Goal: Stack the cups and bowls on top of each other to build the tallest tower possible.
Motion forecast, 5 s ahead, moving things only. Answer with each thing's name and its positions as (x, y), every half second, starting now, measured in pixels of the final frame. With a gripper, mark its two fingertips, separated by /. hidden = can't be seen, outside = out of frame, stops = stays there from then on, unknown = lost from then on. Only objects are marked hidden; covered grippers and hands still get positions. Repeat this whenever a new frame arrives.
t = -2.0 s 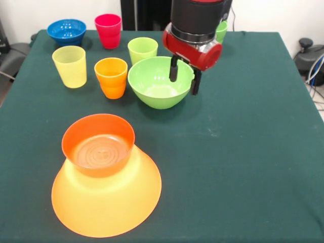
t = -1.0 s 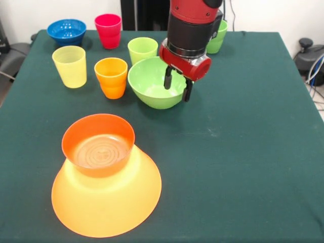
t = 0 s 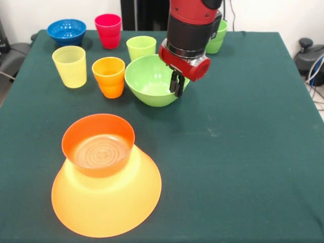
green bowl: (157, 80) (155, 81) (154, 83) (155, 84) (155, 84) (155, 84) (153, 83) (148, 79) (146, 79) (145, 77) (146, 64)
orange cup: (109, 77) (106, 78) (104, 78) (104, 78) (104, 78) (104, 78) (103, 78) (102, 76) (100, 77) stops
gripper: (176, 95)/(176, 95) (172, 93)/(172, 93) (172, 93)/(169, 92) (173, 97)/(160, 88) (171, 97)/(159, 87) (171, 100)/(158, 90) (171, 103)/(158, 94) (167, 102)/(163, 98) (164, 99)/(163, 99) (164, 94)/(164, 93) (167, 77)/(167, 77)

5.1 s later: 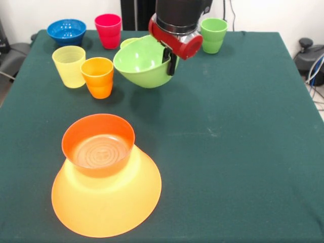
green bowl: (146, 61) (144, 59) (139, 61) (135, 45) (120, 40) (94, 63) (84, 90) (85, 99) (84, 99) (83, 103) (84, 111)
gripper: (168, 73)/(168, 73) (166, 72)/(166, 72) (163, 75)/(163, 75) (164, 59)/(164, 59) (151, 50)/(151, 50) (116, 77)/(116, 77) (112, 112)/(112, 112) (114, 121)/(114, 121) (112, 119)/(112, 119) (111, 123)/(111, 123) (113, 133)/(113, 133)

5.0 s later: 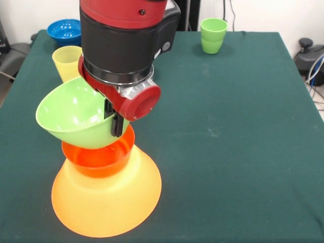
green bowl: (84, 111) (84, 114) (83, 115) (81, 119) (84, 126) (86, 130) (87, 131) (87, 131) (90, 130) stops
gripper: (113, 133)/(113, 133) (113, 136)/(113, 136) (112, 136)/(112, 136) (110, 141)/(110, 141) (112, 149)/(112, 149) (116, 155)/(116, 155) (119, 166)/(101, 149) (122, 152)/(104, 132) (135, 147)/(117, 128) (137, 150)/(118, 131) (127, 126)/(108, 106)

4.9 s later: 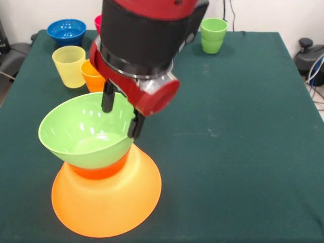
gripper: (129, 134)/(110, 114) (123, 102)/(105, 82) (120, 77)/(103, 59) (111, 69)/(96, 52) (105, 63)/(93, 48) (96, 57)/(85, 43) (95, 61)/(86, 48) (105, 62)/(96, 50) (107, 63)/(98, 51) (108, 68)/(98, 56) (113, 75)/(104, 64)

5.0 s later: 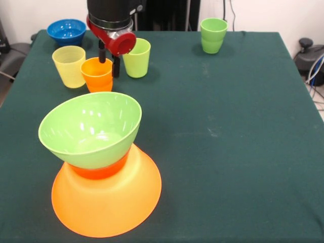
gripper: (113, 76)/(104, 64) (115, 77)/(105, 66) (114, 82)/(104, 71) (114, 90)/(104, 80) (118, 93)/(109, 83) (118, 93)/(109, 83) (116, 92)/(107, 82) (114, 84)/(104, 73) (112, 79)/(102, 68) (117, 77)/(106, 67) (136, 70)/(124, 60)

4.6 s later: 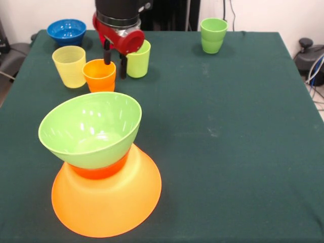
light green cup: (136, 58) (136, 58) (136, 58) (136, 58) (136, 58) (135, 58) (135, 58) (134, 59) (133, 56) (131, 50) (126, 45)
gripper: (121, 76)/(110, 66) (137, 69)/(125, 59) (140, 62)/(129, 52) (146, 57)/(135, 47) (148, 58)/(137, 48) (148, 68)/(138, 59) (147, 69)/(142, 64) (142, 65)/(142, 65) (143, 62)/(143, 62) (142, 55)/(142, 55) (137, 50)/(137, 50)

